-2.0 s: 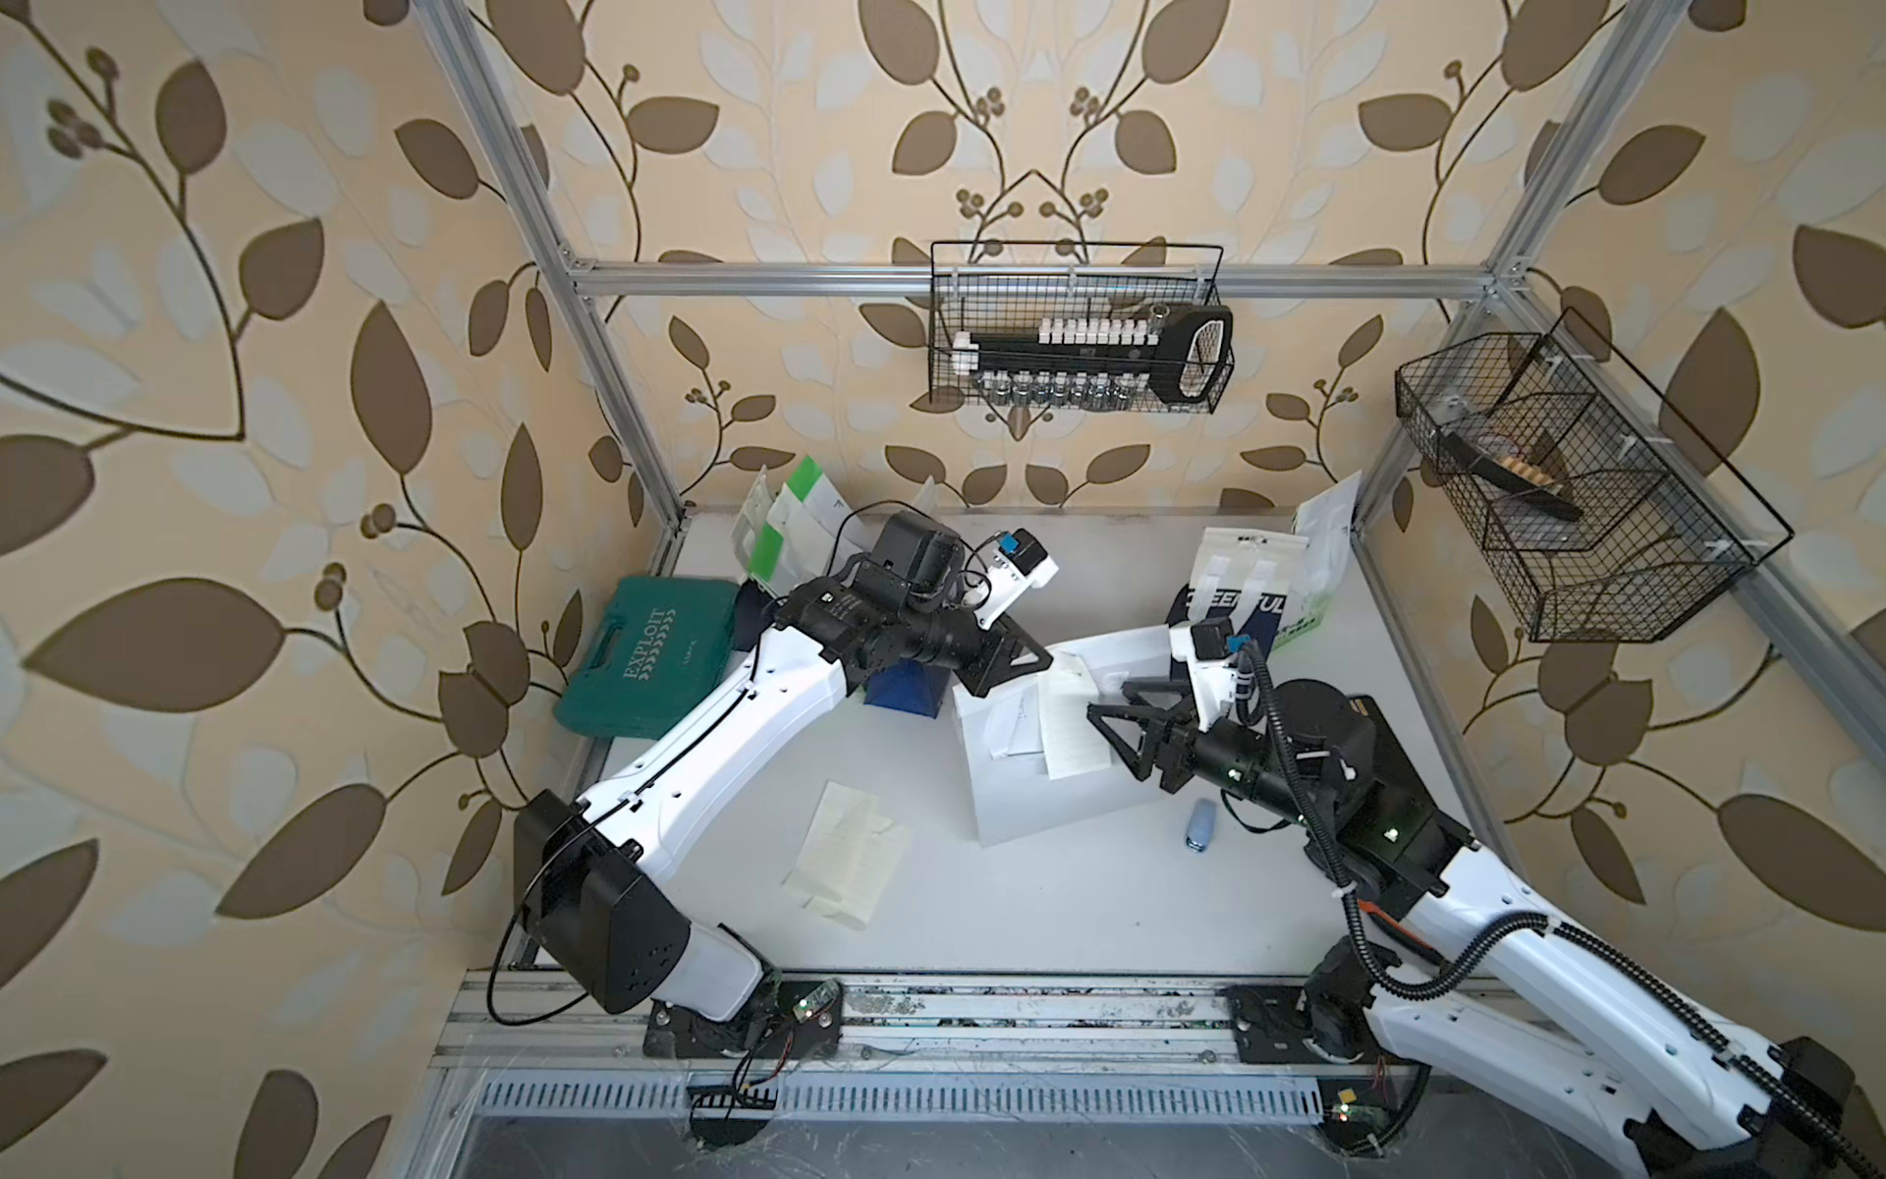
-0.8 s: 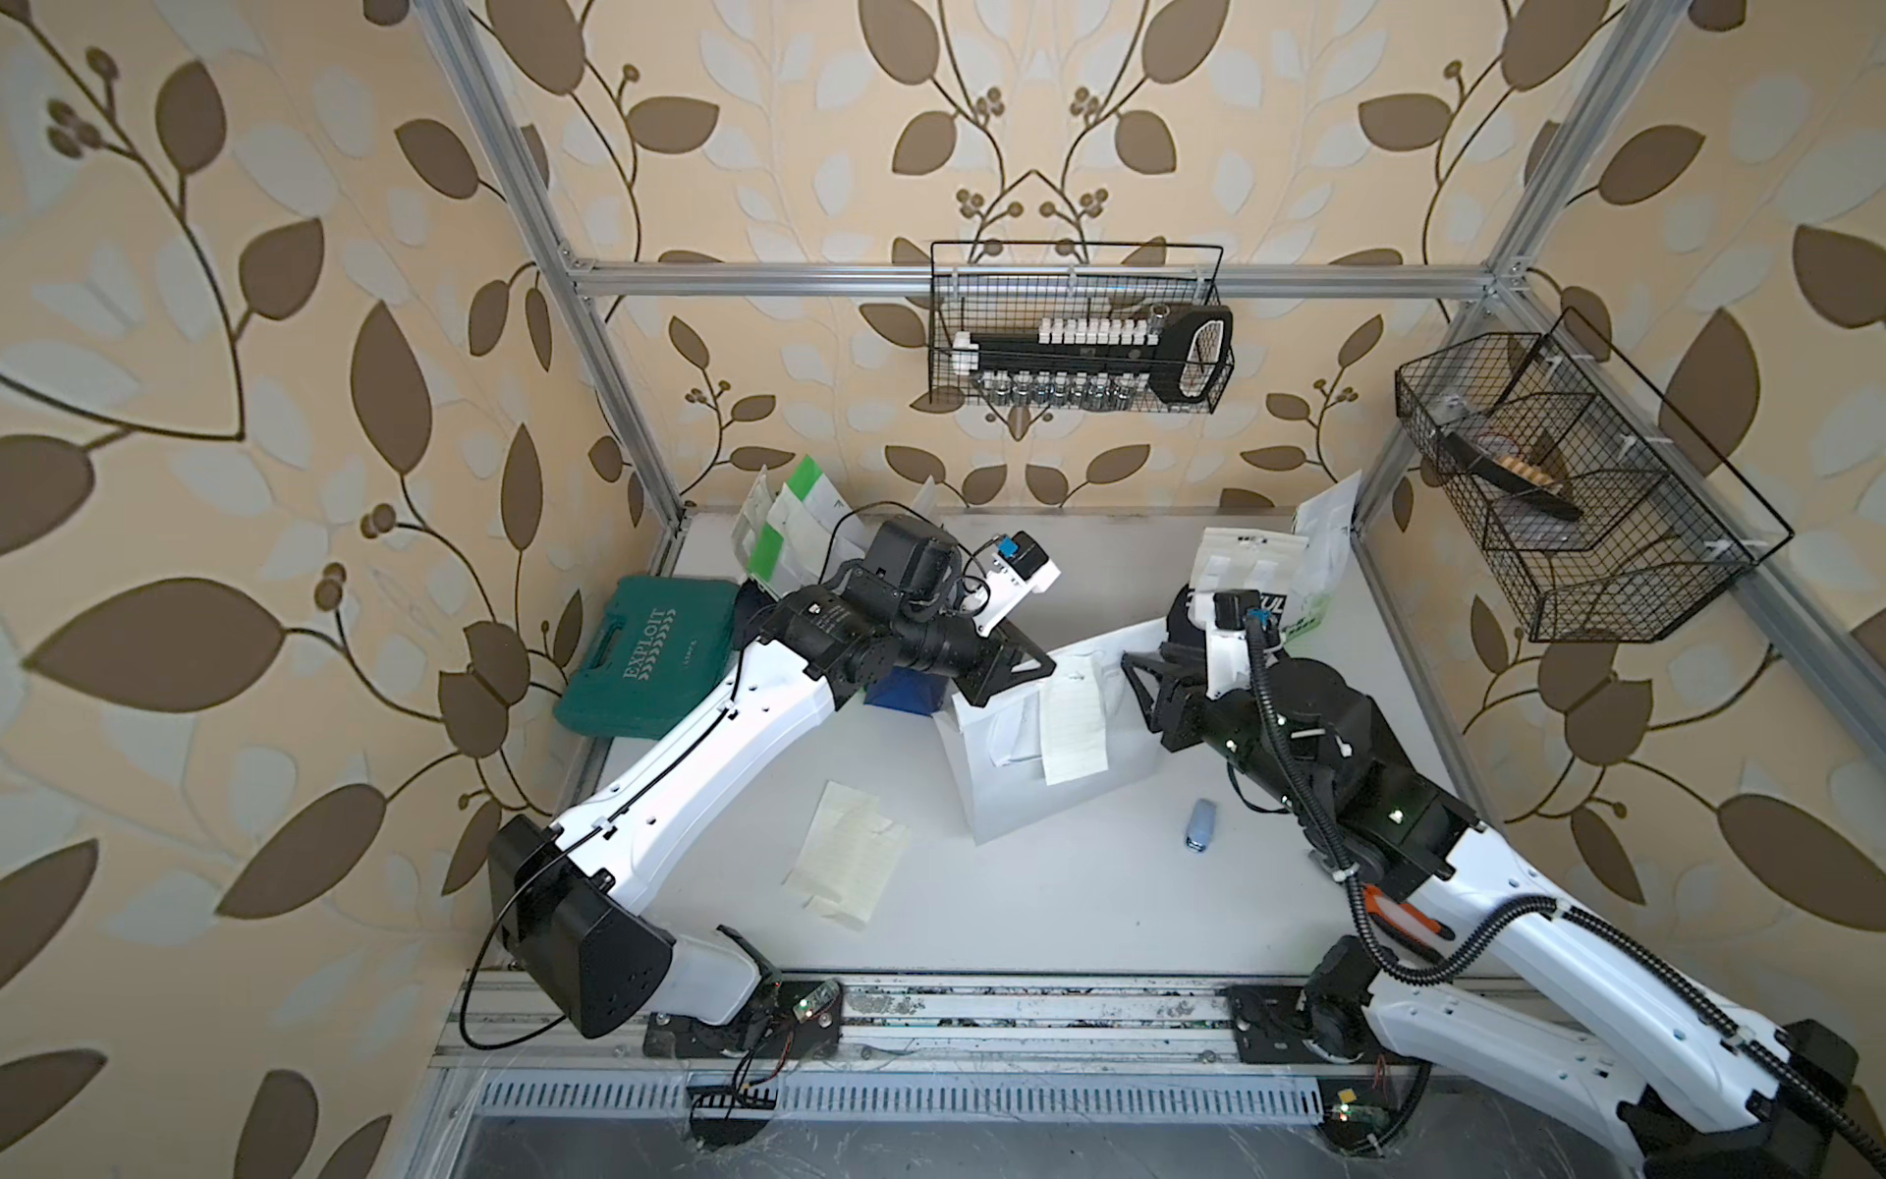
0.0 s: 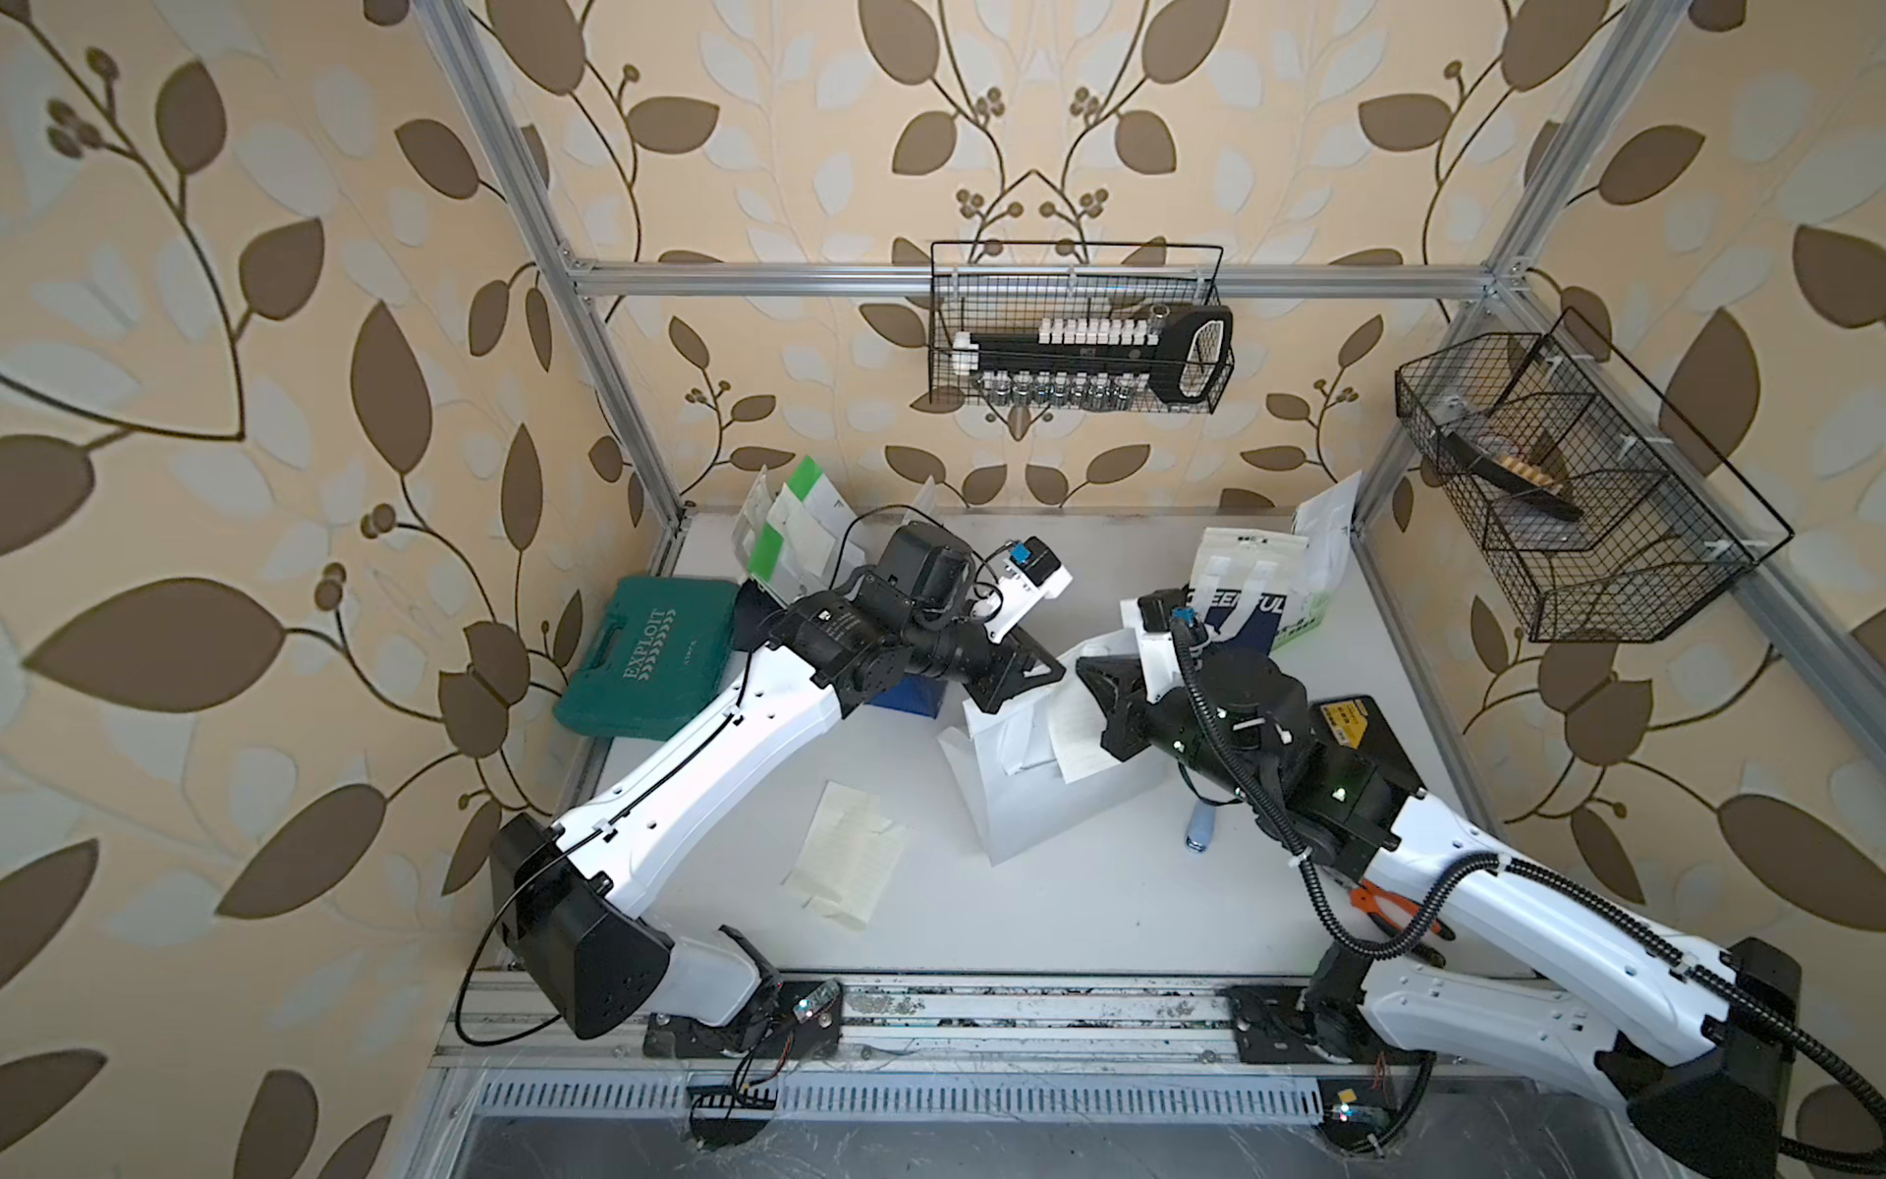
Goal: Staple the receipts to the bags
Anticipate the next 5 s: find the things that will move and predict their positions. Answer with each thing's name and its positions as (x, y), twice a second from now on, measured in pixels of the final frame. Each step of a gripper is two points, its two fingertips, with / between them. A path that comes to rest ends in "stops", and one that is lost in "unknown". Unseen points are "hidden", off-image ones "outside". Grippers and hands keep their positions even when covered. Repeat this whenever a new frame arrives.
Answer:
small light blue stapler: (1199, 825) (1199, 825) (1199, 825) (1199, 825) (1199, 779) (1199, 710) (1143, 642) (1056, 603) stops
robot's left gripper: (1061, 674)/(1062, 675) (1053, 674)/(1054, 675) (1033, 666)/(1034, 667) (1029, 664)/(1031, 665) (1028, 664)/(1030, 666) (1028, 664)/(1030, 665) (1030, 659)/(1032, 660) stops
robot's right gripper: (1079, 666)/(1082, 664) (1101, 637)/(1112, 634) (1173, 715)/(1229, 725) (1186, 816)/(1238, 829) (1192, 819)/(1220, 826) (1200, 771)/(1218, 776) (1113, 627)/(1128, 623) (1038, 588)/(1054, 585) (1030, 596)/(1047, 592) (1025, 609)/(1042, 605) (1033, 613)/(1051, 608)

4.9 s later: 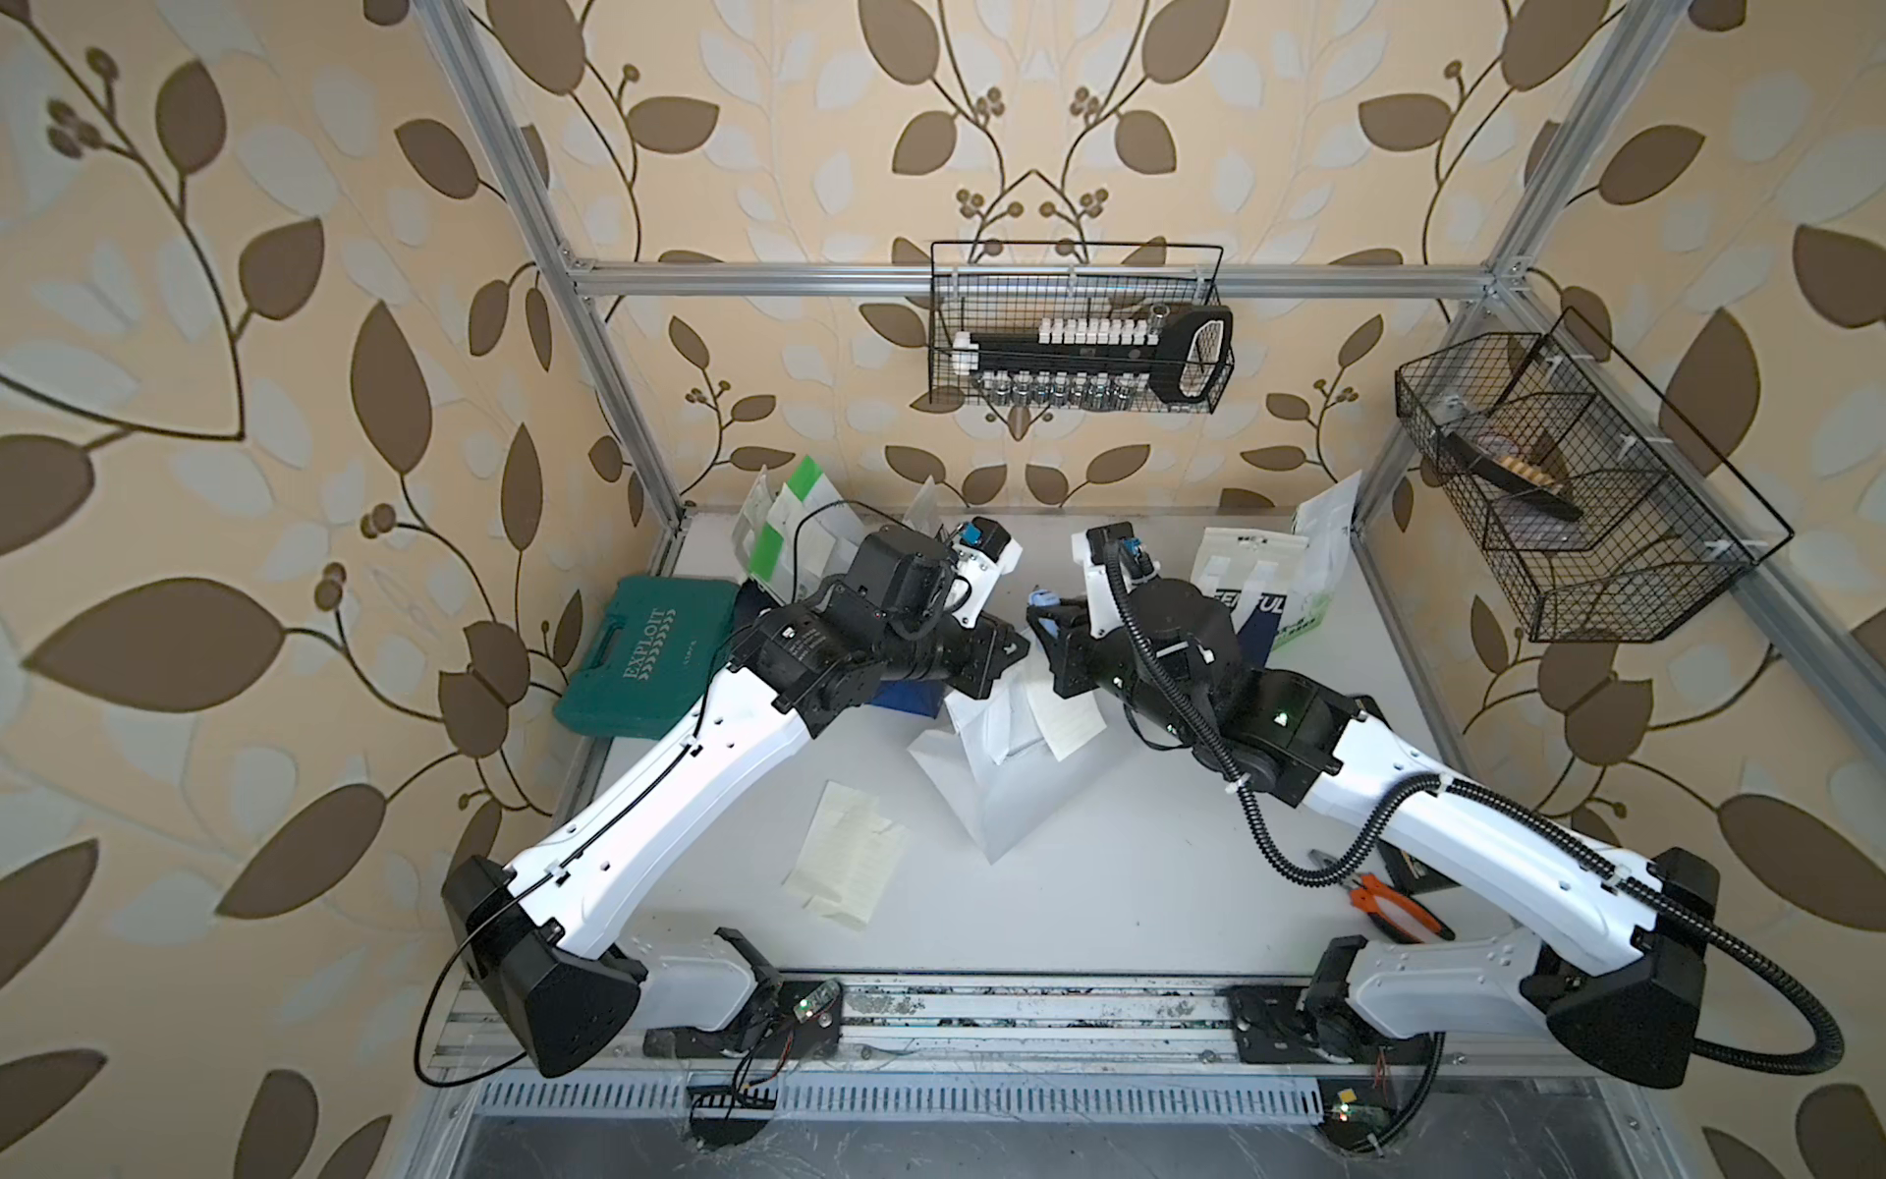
white paper bag: (1025, 731) (1028, 728) (1052, 749) (1052, 767) (1055, 782) (1053, 782) (1053, 770) (1056, 752) (1058, 734) (1049, 728) (1042, 722)
cream paper receipt: (1064, 702) (1064, 704) (1069, 733) (1065, 762) (1064, 782) (1062, 780) (1064, 764) (1070, 740) (1076, 716) (1072, 705) (1071, 696)
small light blue stapler: (1046, 613) (1046, 619) (1067, 658) (1067, 689) (1067, 700) (1069, 702) (1069, 688) (1068, 665) (1067, 643) (1065, 630) (1091, 600)
robot's left gripper: (1024, 648)/(1026, 649) (1029, 653)/(1031, 654) (1041, 673)/(1042, 674) (1036, 701)/(1037, 703) (1038, 712)/(1039, 715) (1042, 720)/(1043, 722) (1041, 712)/(1041, 714) (1043, 699)/(1044, 702) (1041, 658)/(1042, 660) stops
robot's right gripper: (1032, 612)/(1049, 608) (1022, 623)/(1067, 608) (1102, 627)/(1161, 592) (1084, 679)/(1100, 619) (1079, 722)/(1076, 643) (1059, 737)/(1053, 662) (1057, 710)/(1054, 695) (1069, 705)/(1076, 629) (1096, 606)/(1132, 567) (1046, 634)/(1078, 609) (1071, 604)/(1086, 596)

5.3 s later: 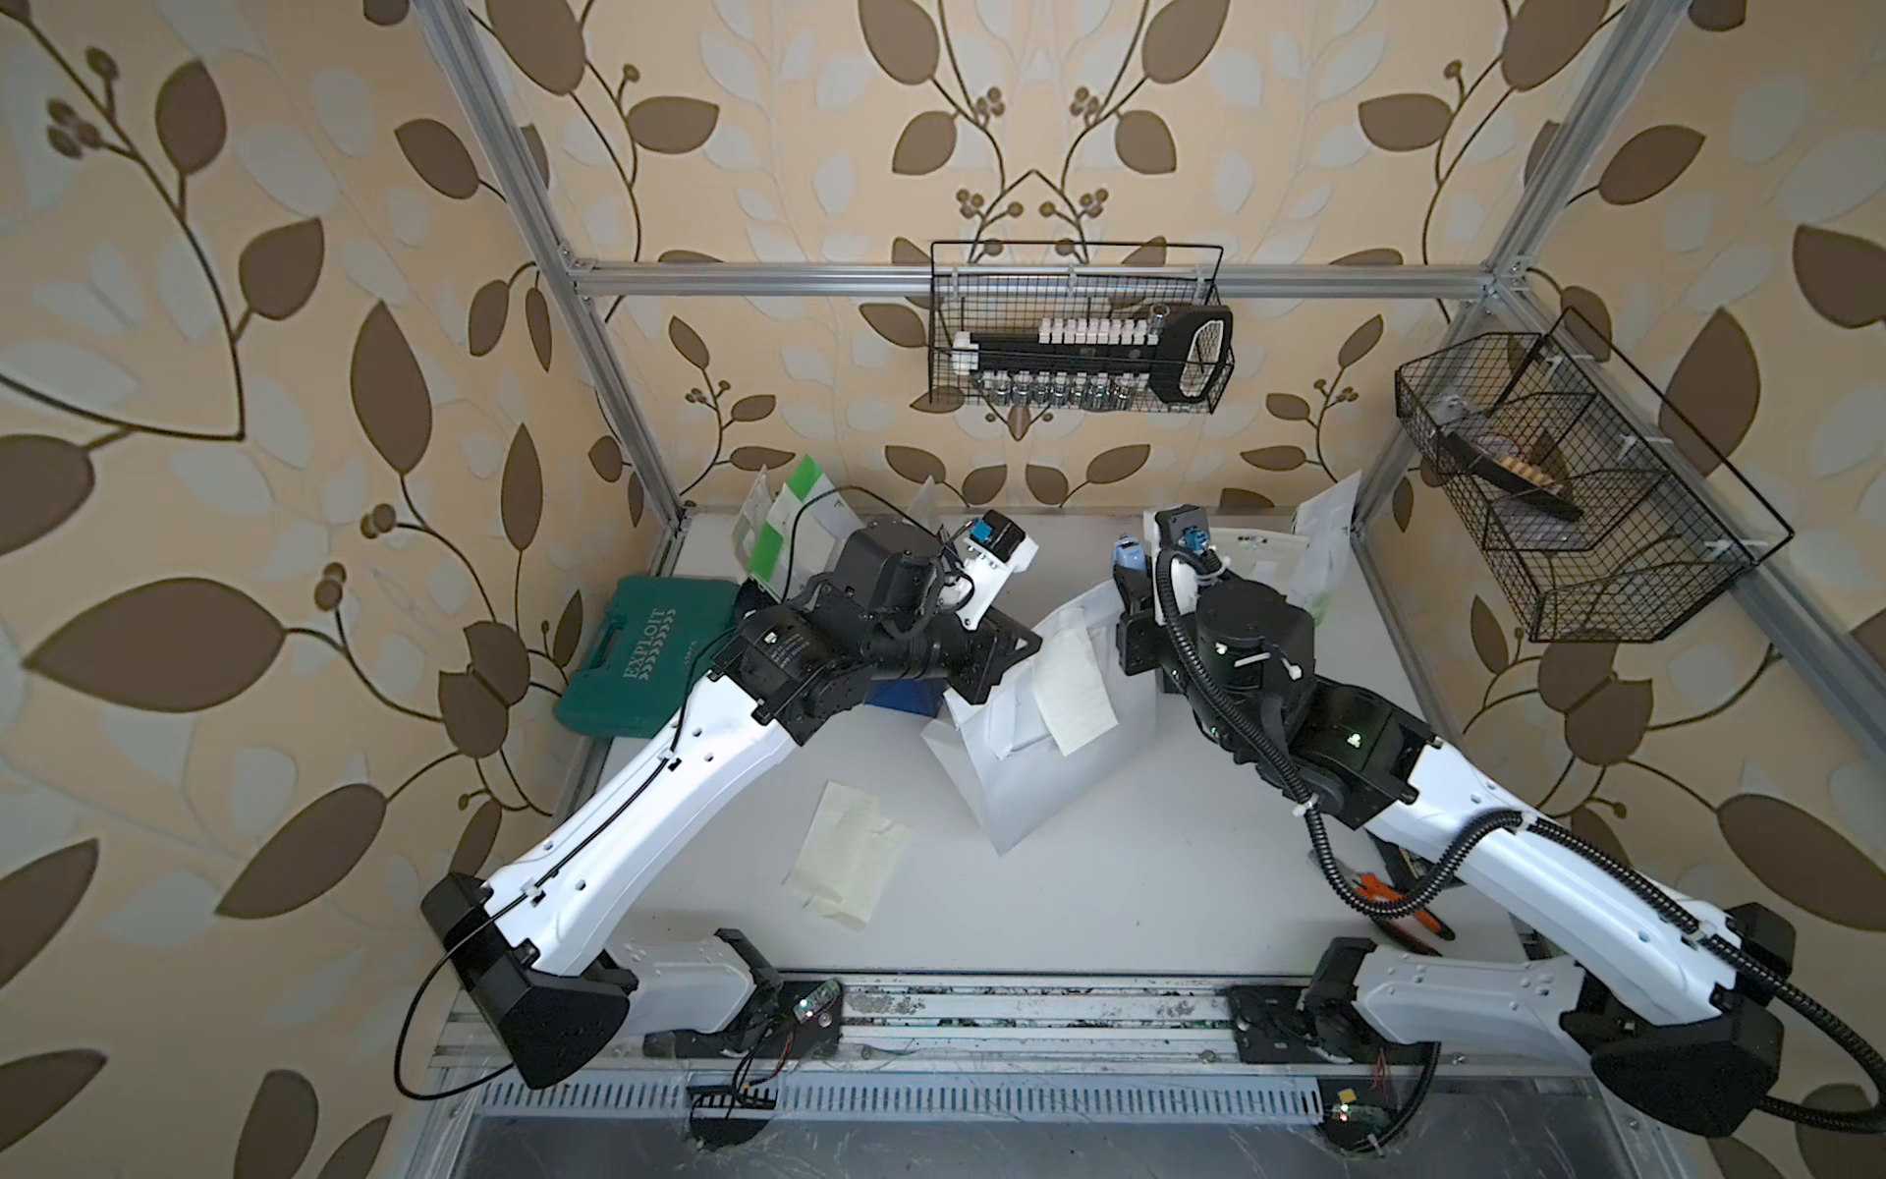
white paper bag: (1040, 716) (1040, 672) (1040, 628) (1040, 594) (1040, 568) (1040, 542) stops
cream paper receipt: (1073, 693) (1070, 648) (1068, 604) (1067, 570) (1068, 543) (1070, 515) hidden hidden hidden hidden hidden
small light blue stapler: (1132, 566) (1181, 590) (1230, 615) (1246, 631) (1241, 642) (1236, 652) (1241, 690) (1248, 734) stops
robot's left gripper: (1037, 644)/(1039, 645) (1051, 637)/(1053, 639) (1043, 574)/(1045, 575) (1028, 522)/(1030, 522) (1030, 479)/(1032, 479) (989, 486)/(1052, 487) (1020, 448)/(1080, 451) (1178, 554)/(1217, 579) (1176, 527)/(1215, 564) (1201, 518)/(1228, 548) (1216, 549)/(1217, 549)
robot's right gripper: (1121, 569)/(1138, 564) (1214, 595)/(1231, 593) (1235, 622)/(1252, 620) (1235, 632)/(1252, 630) (1229, 650)/(1246, 648) (1223, 654)/(1239, 652) (1239, 699)/(1255, 700) (1247, 740)/(1262, 742) stops

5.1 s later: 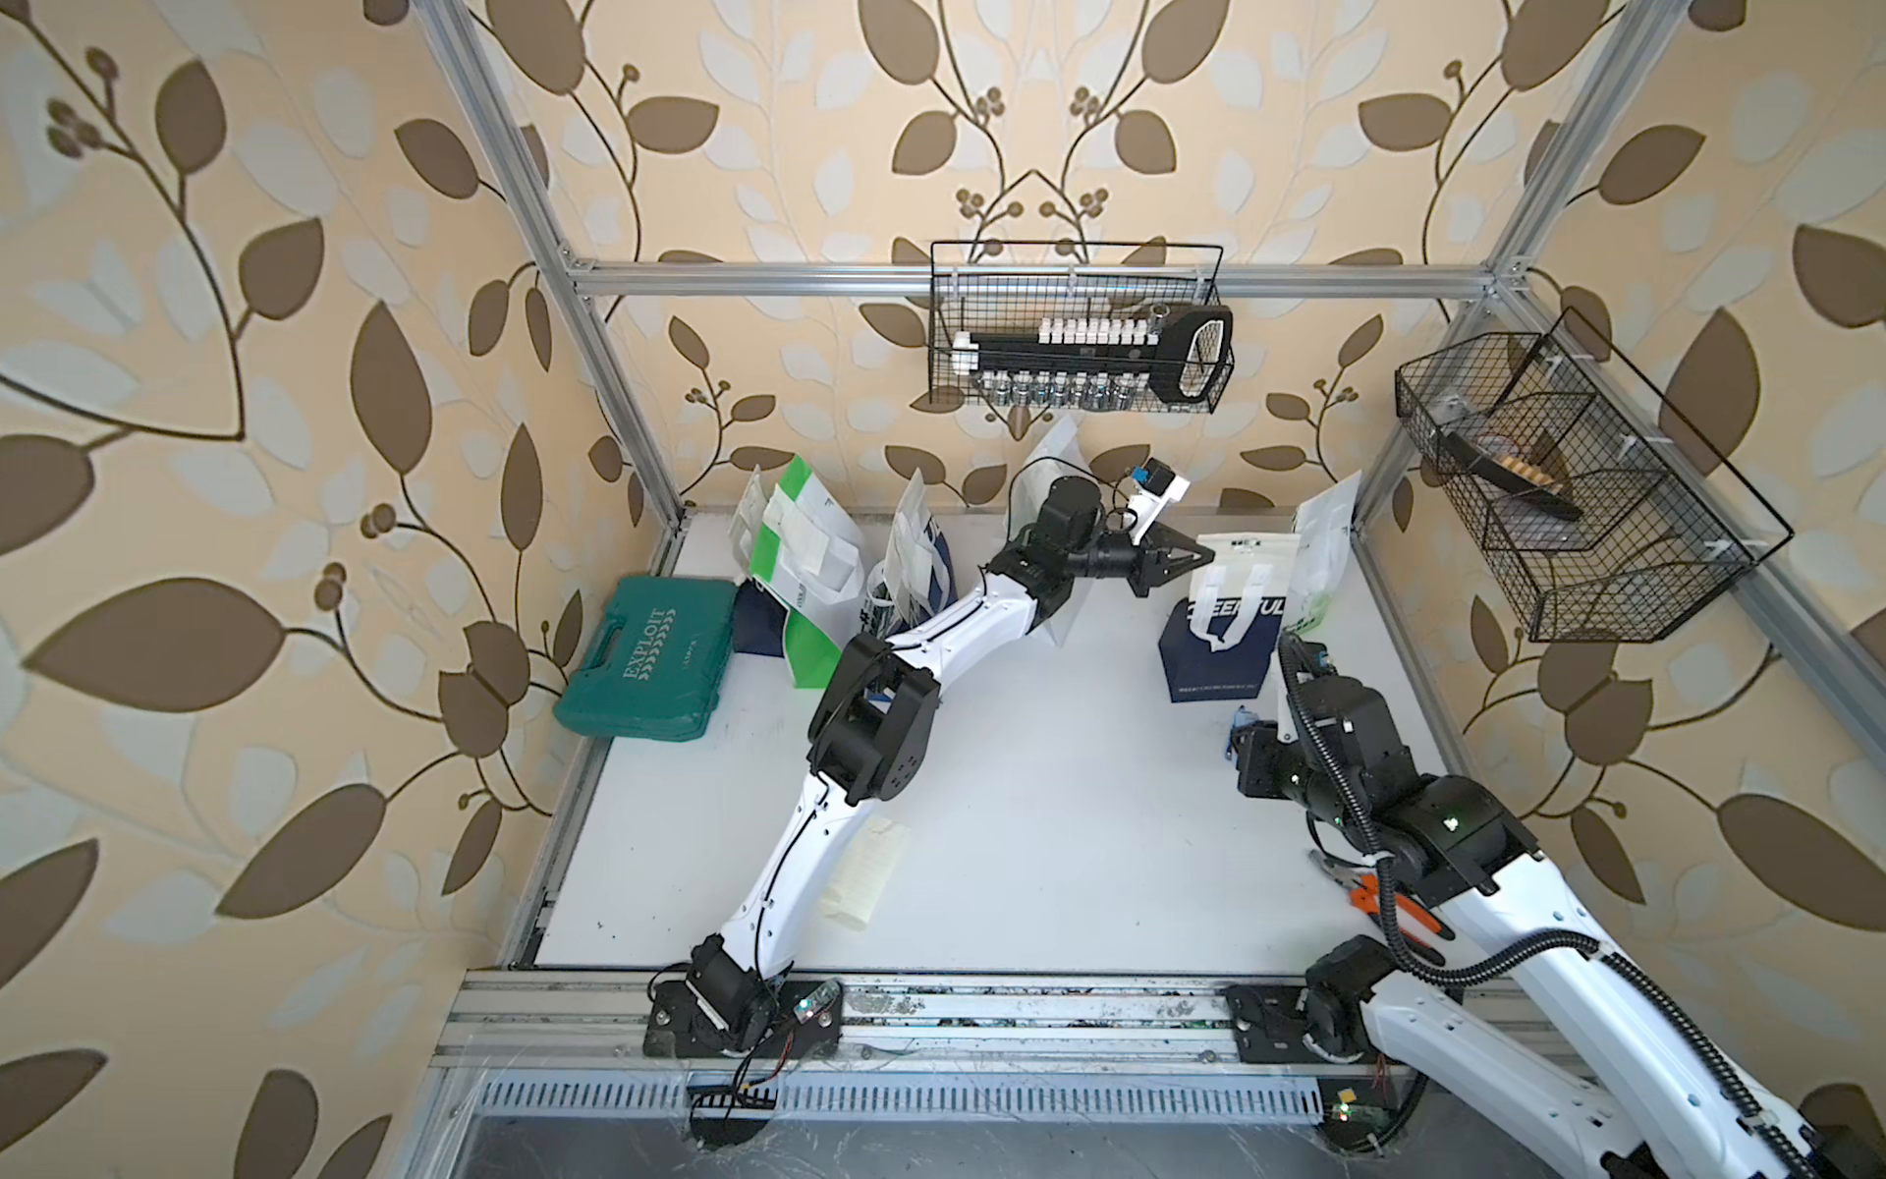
small light blue stapler: (1241, 734) (1245, 732) (1221, 759) (1195, 796) (1185, 811) hidden hidden hidden hidden hidden hidden
navy bag with white handles and lettering: (1229, 619) (1154, 676) (1050, 699) (1009, 704) stops
robot's left gripper: (1213, 552)/(1214, 553) (1149, 597)/(1150, 599) (1017, 629)/(1018, 631) (1000, 624)/(1026, 643) (974, 588)/(1029, 624) (884, 535)/(956, 555) (798, 555)/(874, 566) (709, 574)/(793, 593) (710, 585)/(794, 607) stops
robot's right gripper: (1236, 736)/(1251, 737) (1244, 735)/(1259, 736) (1217, 753)/(1231, 754) (1192, 797)/(1205, 798) (1180, 814)/(1194, 815) (1155, 773)/(1204, 775) (961, 859)/(1006, 822) (822, 850)/(866, 819) (847, 804)/(887, 796) (861, 797)/(866, 796) (856, 804)/(858, 802)

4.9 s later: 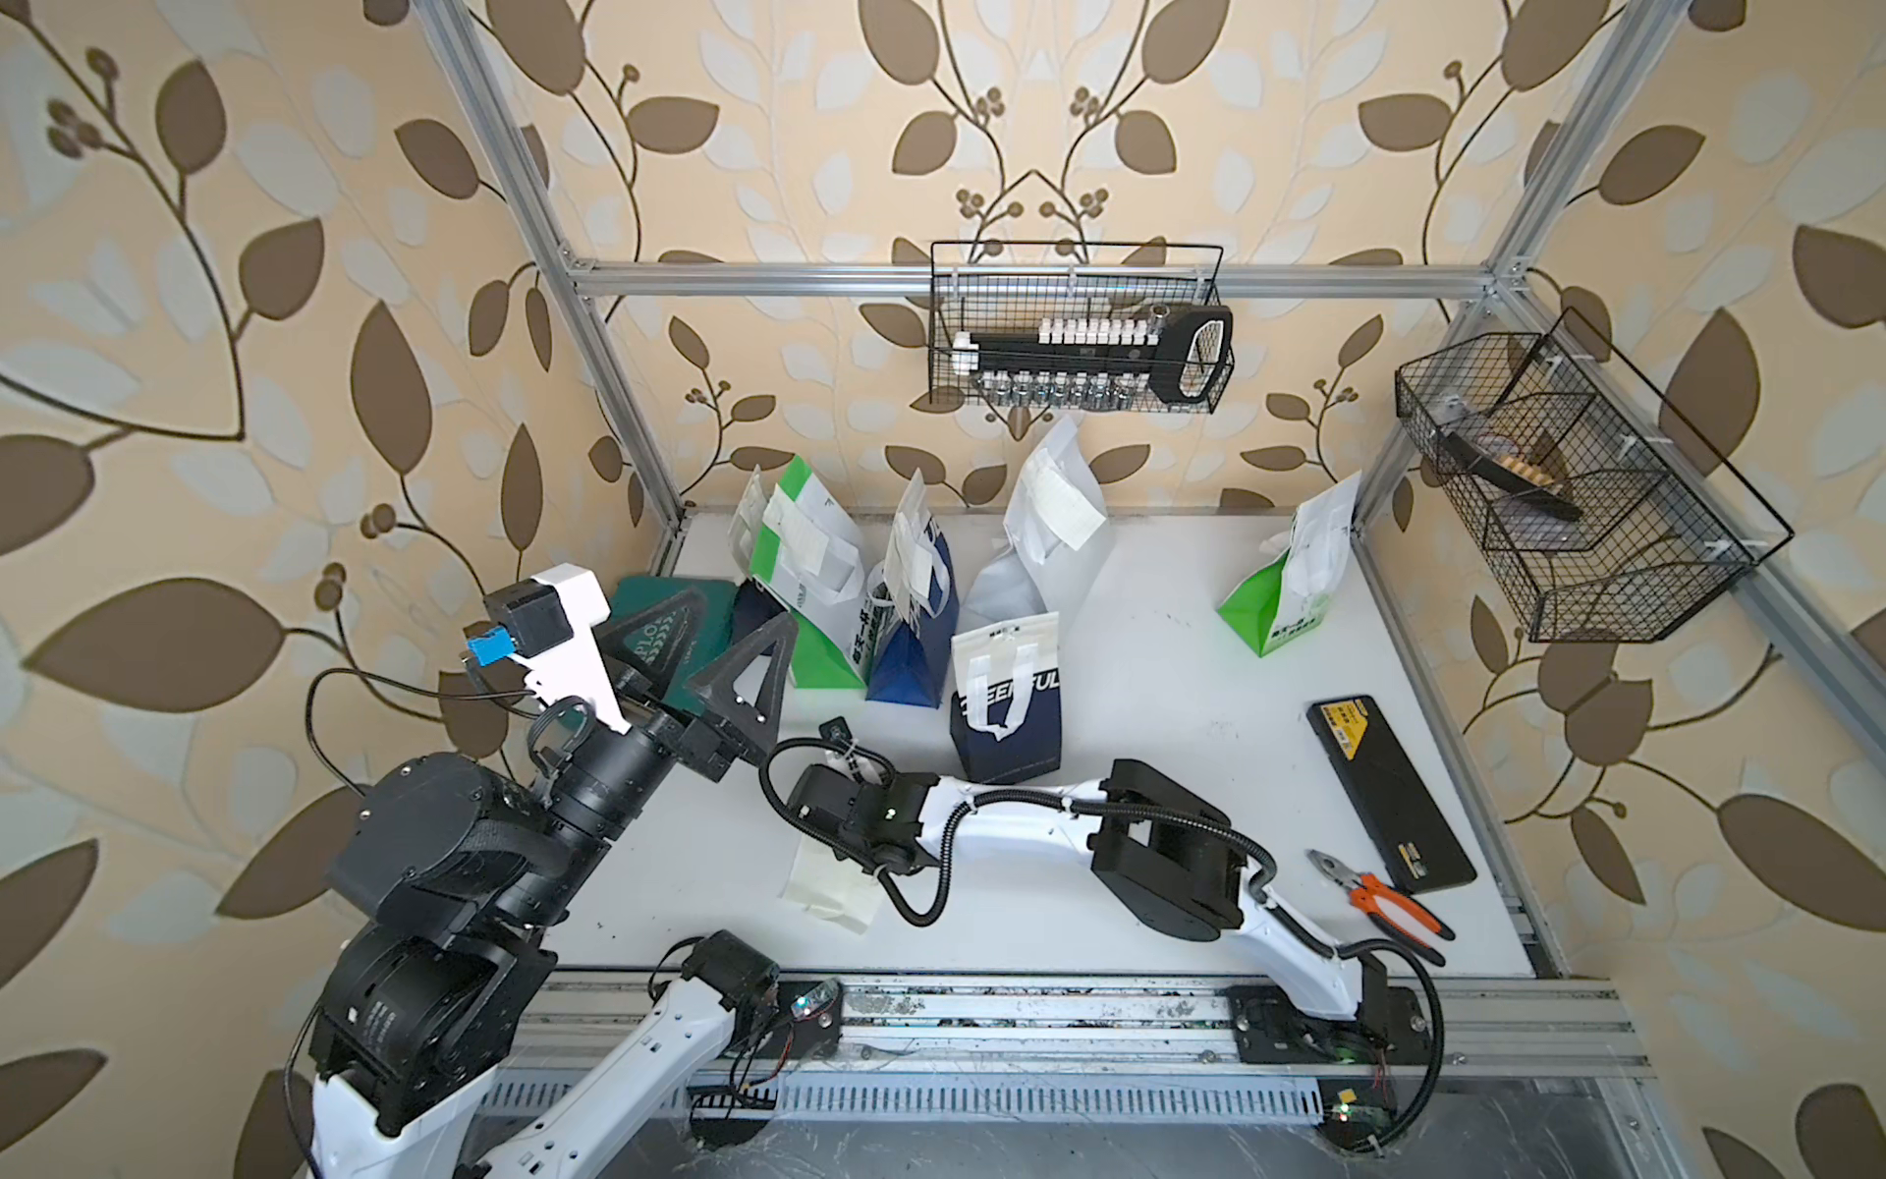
cream paper receipt: (834, 855) (899, 848) (957, 817) (1000, 738) (1019, 694) (1026, 681) (1028, 675) (1026, 675) (1034, 675) stops
robot's left gripper: (712, 590)/(799, 614) (726, 588)/(814, 613) (878, 576)/(950, 609) (959, 584)/(1013, 614) (974, 597)/(1022, 621) (988, 606)/(1026, 629) (997, 613)/(1025, 633) (1006, 622)/(1019, 632) (1015, 629)/(1017, 630) (1015, 625)/(1017, 626) (1026, 636)/(1027, 638)
robot's right gripper: (857, 797)/(859, 796) (846, 801)/(848, 799) (1002, 753)/(1004, 751) (1044, 671)/(1046, 669) (1047, 638)/(1048, 636) (1057, 627)/(1059, 625) (1054, 619)/(1056, 617) (1052, 620)/(1054, 618) (1054, 618)/(1084, 603) (1068, 636)/(1093, 623) (1058, 664)/(1073, 653)

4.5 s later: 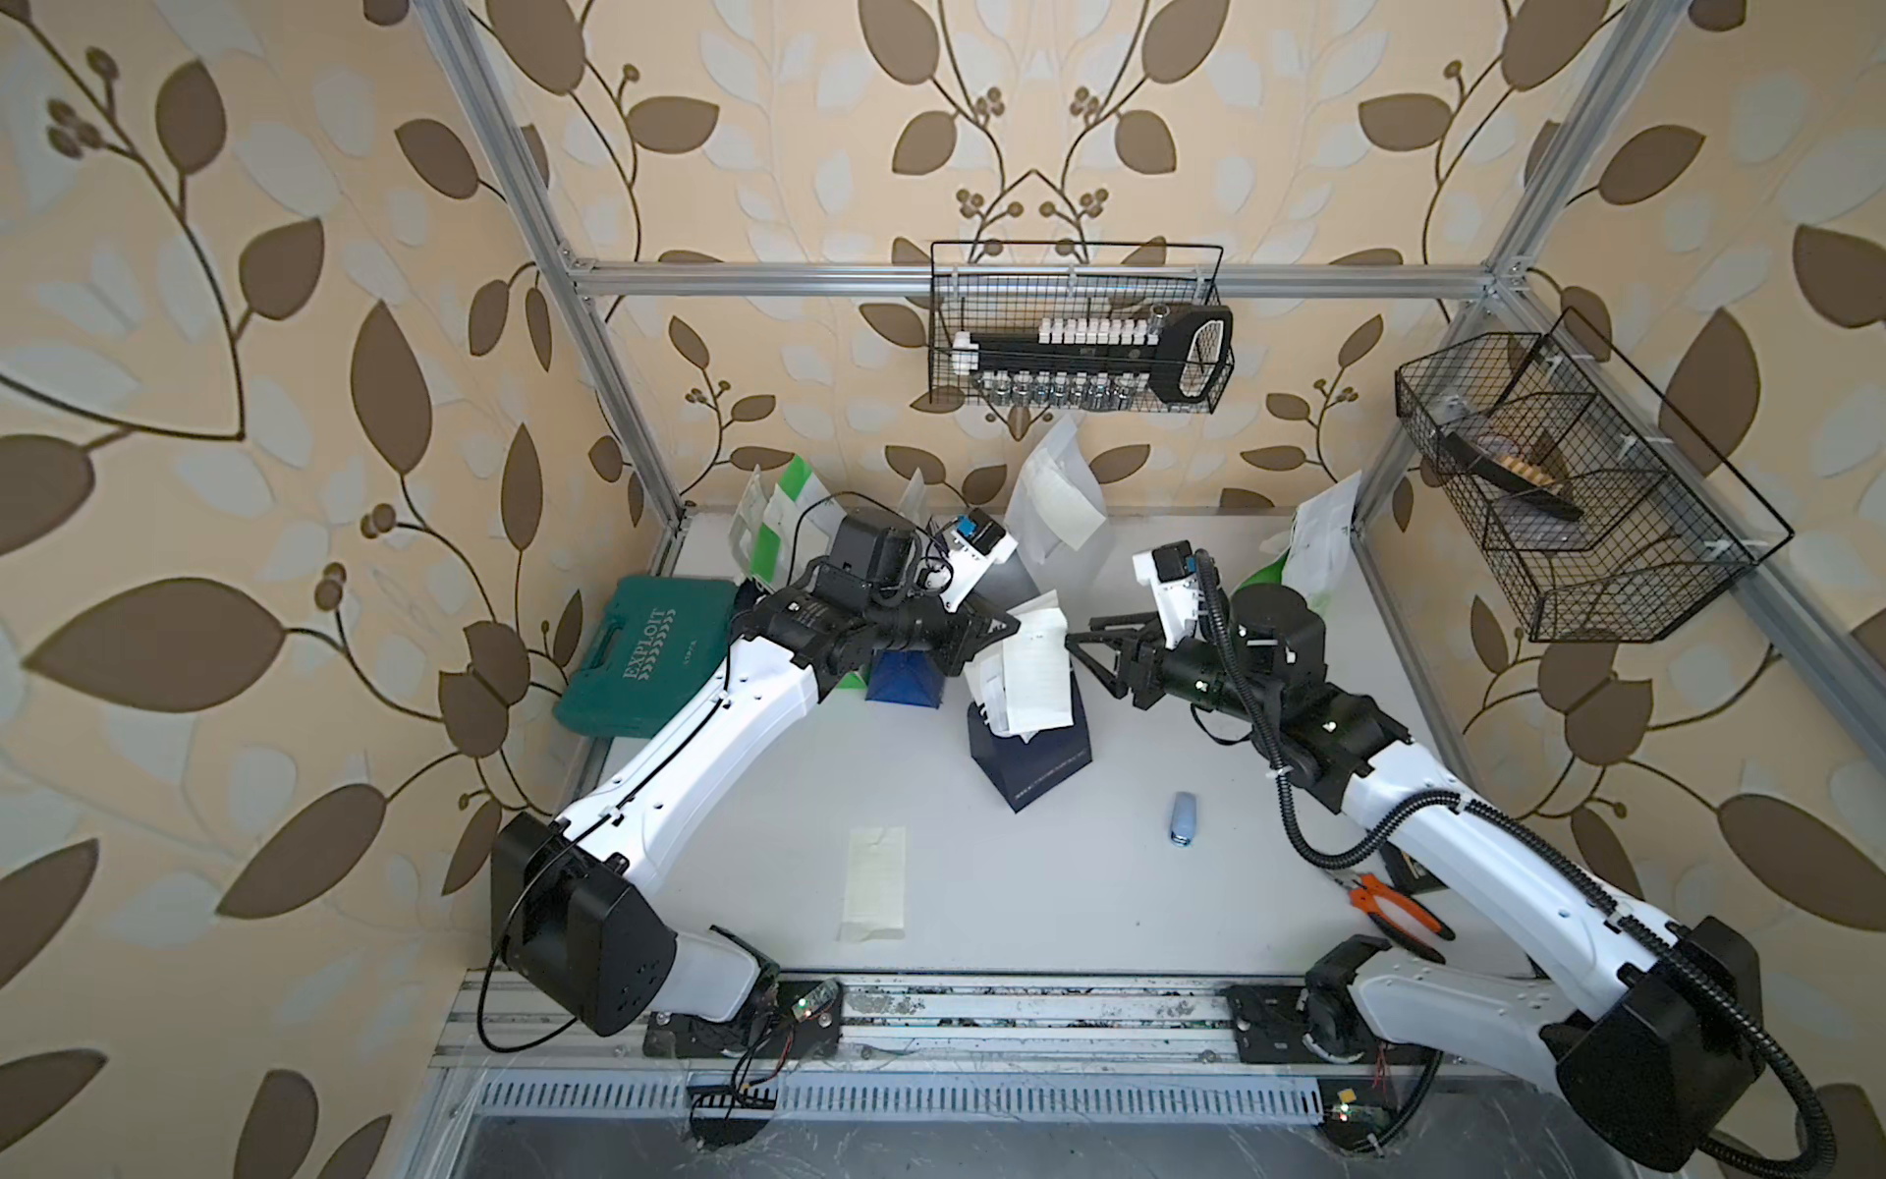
navy bag with white handles and lettering: (1025, 713) (1025, 725) (1025, 736) (1025, 746) stops
cream paper receipt: (1034, 672) (1040, 684) (1045, 695) (1050, 704) (1056, 704) (1061, 704) (1061, 704) (1058, 702) (1047, 695) stops
robot's left gripper: (1015, 625)/(1017, 627) (1026, 637)/(1027, 639) (1031, 657)/(1032, 659) (1029, 656)/(1038, 671) (1032, 658)/(1043, 676) (1035, 662)/(1045, 677) (1034, 663)/(1040, 671) (1034, 660)/(1036, 662) stops
robot's right gripper: (1067, 640)/(1091, 627) (1058, 664)/(1072, 654) (1062, 663)/(1064, 662) (1064, 662)/(1066, 661) (1060, 665)/(1061, 664) (1064, 665)/(1066, 663) (1064, 661)/(1065, 659) (1074, 668)/(1105, 645) (1155, 752)/(1204, 761) (1172, 806)/(1211, 814) (1183, 816)/(1199, 819)

